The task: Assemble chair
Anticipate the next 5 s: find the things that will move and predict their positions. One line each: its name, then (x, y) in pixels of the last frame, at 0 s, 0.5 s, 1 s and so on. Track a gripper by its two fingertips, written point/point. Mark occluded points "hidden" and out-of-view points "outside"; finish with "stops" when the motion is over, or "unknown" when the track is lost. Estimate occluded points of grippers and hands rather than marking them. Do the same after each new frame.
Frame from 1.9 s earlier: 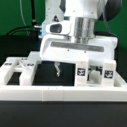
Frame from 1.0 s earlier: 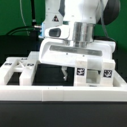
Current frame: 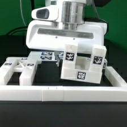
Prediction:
white chair seat with legs: (83, 65) (79, 64) (77, 62) (74, 60) (70, 62) (68, 61) (68, 60) stops
gripper: (62, 67)/(63, 67) (60, 64)/(61, 64) (56, 59)/(57, 59) (54, 56)/(55, 56) (55, 53)/(56, 54) (44, 55)/(64, 57) (34, 47)/(56, 46) (32, 49)/(55, 48) (20, 57)/(45, 55) (14, 59)/(39, 59) (15, 64)/(40, 65)

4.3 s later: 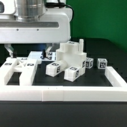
white chair backrest: (19, 70) (19, 70) (19, 70) (19, 70) (19, 70) (19, 70) (19, 70) (19, 70) (18, 70) (18, 65) (18, 45)
gripper: (16, 57)/(42, 57) (16, 62)/(41, 62) (12, 65)/(36, 67) (14, 66)/(37, 67) (15, 66)/(38, 65) (13, 72)/(36, 70) (14, 74)/(37, 73) (17, 80)/(39, 79) (19, 79)/(32, 79) (21, 76)/(31, 76) (22, 50)/(32, 49)

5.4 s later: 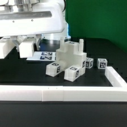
white chair backrest: (20, 44) (30, 32) (49, 22) (62, 25) (67, 27) (74, 30) (78, 31) (77, 31) (75, 33) stops
gripper: (23, 51)/(33, 50) (24, 44)/(33, 44) (42, 27)/(50, 26) (59, 31)/(68, 31) (67, 32)/(76, 33) (68, 34)/(76, 35) (76, 37)/(84, 38) (74, 37)/(83, 38) (72, 38)/(80, 39) (72, 39)/(81, 40) (73, 39)/(81, 40)

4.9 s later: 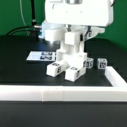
white chair seat with legs: (69, 60) (70, 60) (70, 61) (71, 61) (71, 61) (71, 61) (72, 61) (73, 61) (72, 61) (67, 62) (64, 63)
white chair backrest: (75, 34) (76, 34) (77, 34) (78, 34) (79, 34) (79, 34) (80, 35) (80, 38) (78, 43) (72, 47) (69, 49)
gripper: (73, 39)/(81, 40) (74, 39)/(83, 40) (75, 39)/(84, 40) (76, 39)/(85, 40) (77, 39)/(85, 40) (77, 39)/(86, 39) (78, 40)/(87, 41) (79, 42)/(87, 42) (77, 48)/(86, 49) (71, 54)/(80, 55) (70, 55)/(79, 56)

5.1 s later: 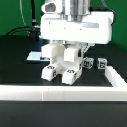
white chair seat with legs: (64, 63) (61, 63) (61, 63) (61, 63) (61, 63) (61, 63) (61, 63) (61, 63) (61, 63) (61, 63) (62, 63)
gripper: (70, 55)/(79, 56) (62, 56)/(82, 58) (62, 48)/(84, 50) (68, 28)/(89, 28) (71, 27)/(91, 27) (55, 31)/(76, 29) (48, 33)/(67, 30) (42, 34)/(61, 31) (39, 38)/(55, 33) (38, 43)/(54, 38) (43, 47)/(58, 42)

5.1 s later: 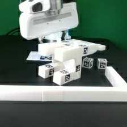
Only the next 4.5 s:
white chair seat with legs: (62, 63) (66, 66) (67, 66) (73, 71) (76, 73) (82, 73) stops
white chair backrest: (70, 49) (76, 52) (78, 52) (85, 56) (89, 58) (96, 58) stops
gripper: (44, 48)/(60, 43) (49, 50)/(66, 44) (51, 51)/(68, 46) (55, 55)/(73, 50) (58, 56)/(78, 52) (61, 56)/(81, 52) (61, 54)/(81, 50) (73, 44)/(92, 42) (77, 47)/(96, 46) (89, 54)/(107, 53)

